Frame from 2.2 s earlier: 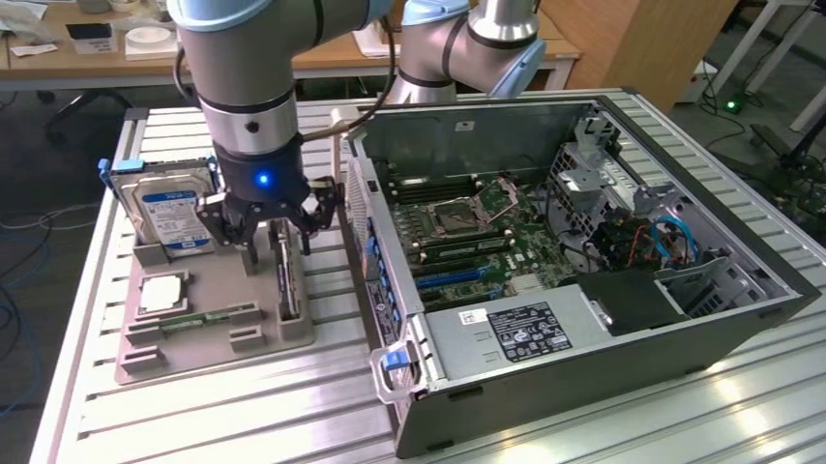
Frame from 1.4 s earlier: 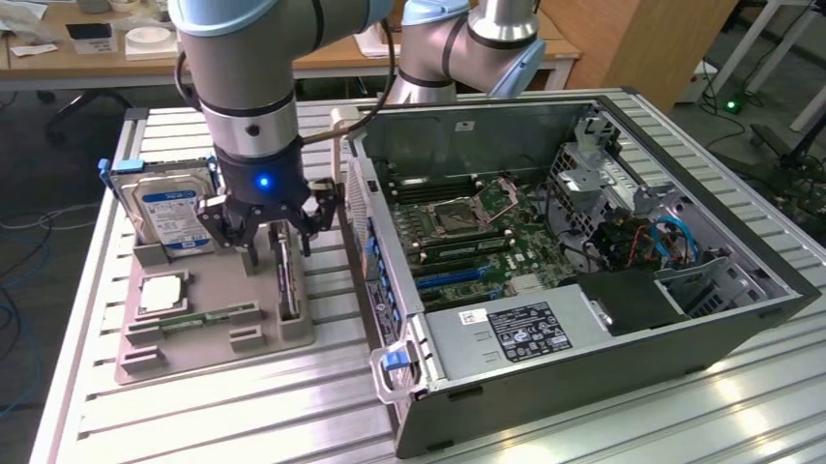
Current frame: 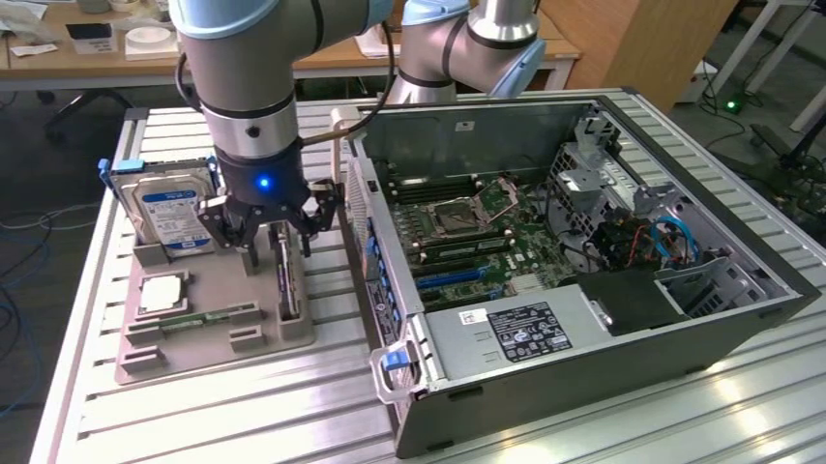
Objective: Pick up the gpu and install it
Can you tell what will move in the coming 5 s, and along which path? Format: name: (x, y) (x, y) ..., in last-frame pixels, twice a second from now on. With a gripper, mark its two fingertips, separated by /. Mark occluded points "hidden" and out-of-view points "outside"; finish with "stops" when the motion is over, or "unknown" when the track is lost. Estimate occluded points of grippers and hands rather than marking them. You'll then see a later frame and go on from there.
gripper: (304, 253)/(258, 261) (304, 253)/(258, 260) (304, 254)/(258, 262) (304, 256)/(258, 264) (305, 258)/(259, 266) (305, 261)/(260, 269) (305, 265)/(261, 273) (307, 267)/(262, 275) stops

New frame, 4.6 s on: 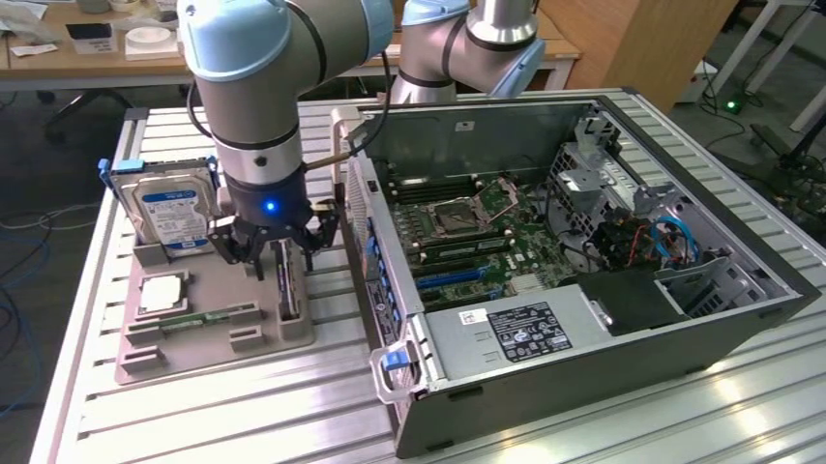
gripper: (307, 267)/(262, 275) (302, 269)/(268, 275) (295, 271)/(276, 275) (295, 271)/(276, 275) (295, 271)/(276, 275) (293, 272)/(278, 274) (293, 272)/(278, 274) (293, 272)/(278, 274) (292, 269)/(277, 271) (292, 266)/(277, 269) (291, 262)/(276, 264)

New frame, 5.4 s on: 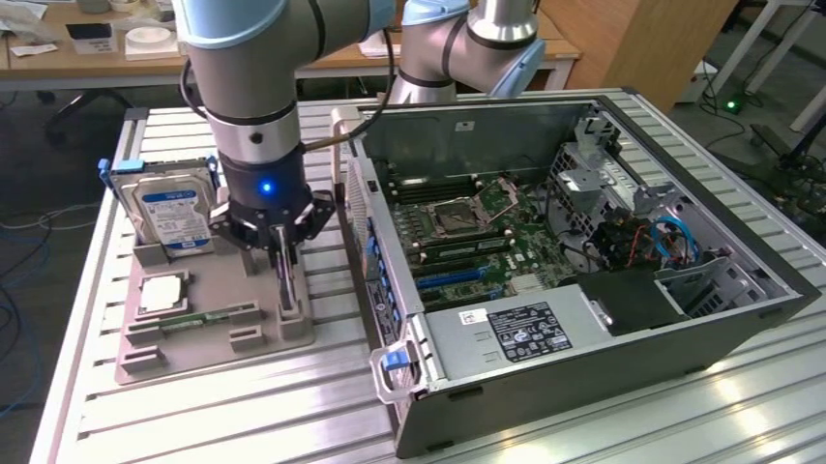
graphics card: (284, 267) (284, 264) (284, 260) (282, 256) (281, 251) (280, 247) (280, 244) (279, 240) stops
gripper: (291, 260)/(276, 263) (291, 258)/(275, 260) (290, 254)/(275, 256) (290, 250)/(274, 252) (289, 246)/(273, 249) (288, 243)/(272, 245) (288, 239)/(272, 241) stops

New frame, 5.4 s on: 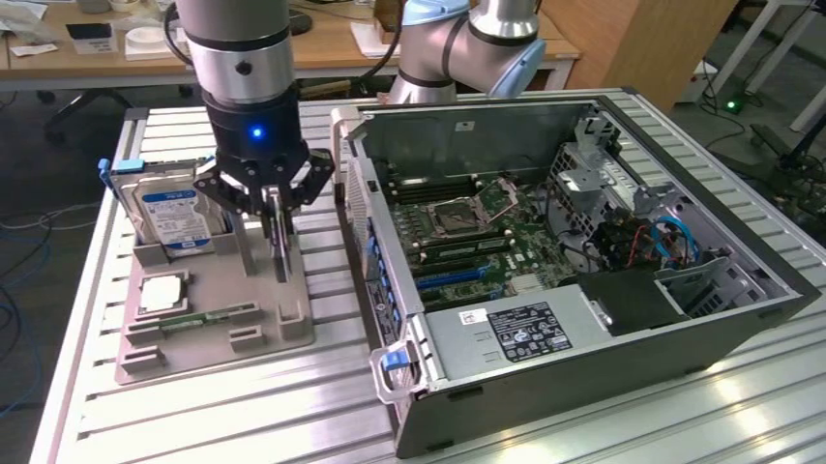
graphics card: (277, 233) (277, 229) (276, 225) (276, 221) (275, 218) (274, 213) (273, 209) (273, 202) (272, 195) (270, 186) (268, 177)
gripper: (287, 231)/(270, 233) (287, 227)/(270, 229) (286, 223)/(269, 225) (285, 220)/(268, 222) (285, 216)/(268, 218) (284, 212)/(267, 215) (284, 208)/(266, 210) (283, 203)/(265, 205) (282, 197)/(264, 199) (281, 189)/(262, 191) (279, 180)/(261, 182)

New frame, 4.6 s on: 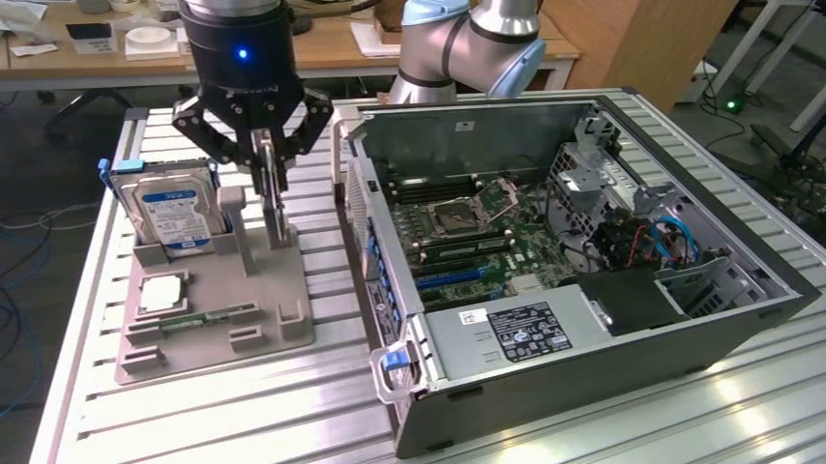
graphics card: (270, 184) (268, 175) (266, 165) (264, 154) (263, 144) (262, 137) (263, 137) (265, 136) (270, 135) (275, 135) (280, 135)
gripper: (281, 187)/(262, 190) (279, 178)/(260, 180) (278, 169)/(258, 171) (276, 160)/(257, 162) (275, 151)/(255, 153) (274, 145)/(254, 147) (274, 145)/(254, 147) (276, 145)/(256, 147) (281, 145)/(261, 146) (286, 144)/(266, 146) (291, 144)/(271, 146)

